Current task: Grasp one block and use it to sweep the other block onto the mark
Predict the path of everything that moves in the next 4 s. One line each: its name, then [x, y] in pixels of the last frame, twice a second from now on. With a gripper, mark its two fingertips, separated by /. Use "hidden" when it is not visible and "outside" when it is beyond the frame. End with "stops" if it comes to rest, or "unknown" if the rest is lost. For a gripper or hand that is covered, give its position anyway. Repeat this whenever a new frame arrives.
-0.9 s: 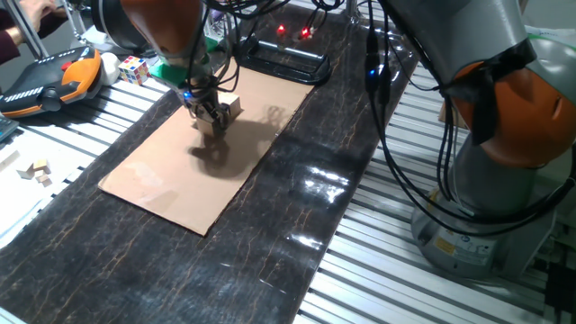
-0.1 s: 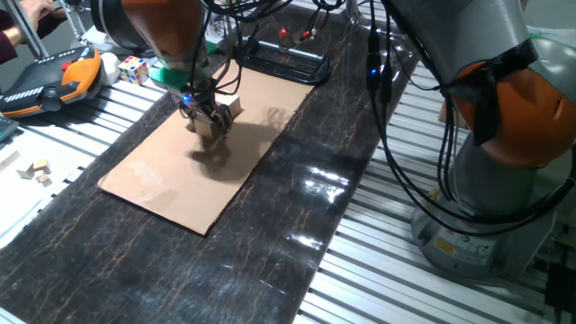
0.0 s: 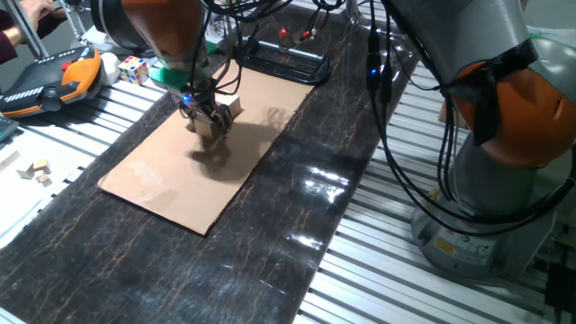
gripper: [196, 120]/[221, 131] [190, 113]/[218, 124] [182, 104]/[212, 114] [184, 107]/[202, 111] [193, 104]/[197, 104] [198, 104]/[198, 104] [200, 103]/[200, 103] [202, 102]/[202, 102] [204, 99]/[204, 99]

